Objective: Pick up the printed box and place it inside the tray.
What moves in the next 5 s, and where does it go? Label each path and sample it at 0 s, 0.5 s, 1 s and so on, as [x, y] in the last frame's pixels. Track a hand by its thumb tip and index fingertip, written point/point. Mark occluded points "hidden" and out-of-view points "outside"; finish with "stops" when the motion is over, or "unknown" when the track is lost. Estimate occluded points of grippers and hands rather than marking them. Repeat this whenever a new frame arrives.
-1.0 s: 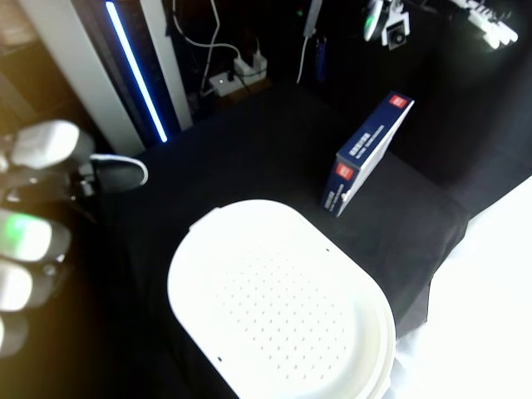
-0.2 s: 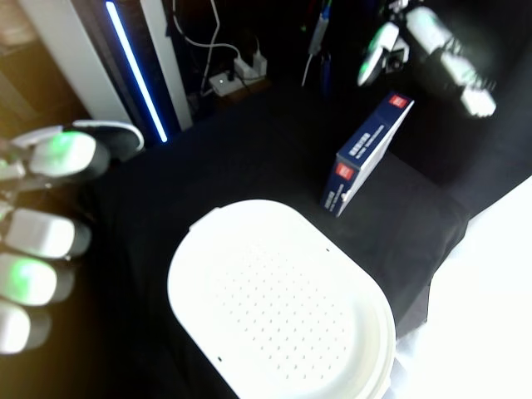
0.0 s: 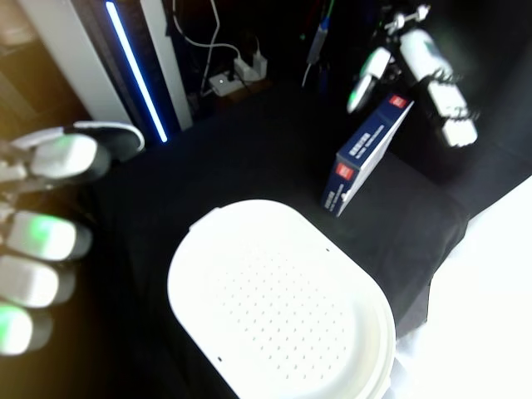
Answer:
printed calculator box: [366, 155] [363, 157] [363, 159] [379, 144] [363, 128] [327, 129] [291, 130] [289, 137] [282, 171] [293, 183] [289, 220]
left robot hand: [141, 140]/[106, 158] [143, 139]/[110, 158] [149, 140]/[117, 160] [165, 145]/[153, 171] [206, 152]/[245, 195] [223, 153]/[278, 184] [239, 153]/[312, 172] [241, 156]/[318, 175] [231, 180]/[301, 211] [245, 197]/[308, 227] [253, 217]/[331, 259]
right robot hand: [350, 111]/[454, 144] [348, 123]/[417, 155] [357, 129]/[381, 153] [368, 119]/[399, 136] [366, 91]/[401, 114] [342, 91]/[371, 119] [317, 90]/[340, 124] [291, 70]/[375, 111] [301, 69]/[415, 89] [304, 69]/[424, 83] [309, 66]/[420, 91]

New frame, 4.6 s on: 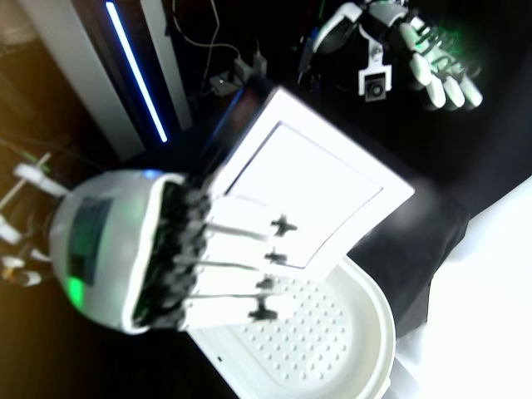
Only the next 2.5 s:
printed calculator box: [296, 185] [287, 229] [278, 273] [350, 339] [325, 340] [325, 340]
left robot hand: [249, 199]/[311, 229] [254, 222]/[336, 266] [258, 244]/[362, 303] [252, 209]/[355, 257] [250, 178]/[341, 193] [264, 158]/[303, 142]
right robot hand: [303, 68]/[425, 83] [311, 65]/[419, 93] [318, 62]/[414, 102] [322, 60]/[416, 97] [326, 59]/[419, 100] [322, 37]/[445, 79]

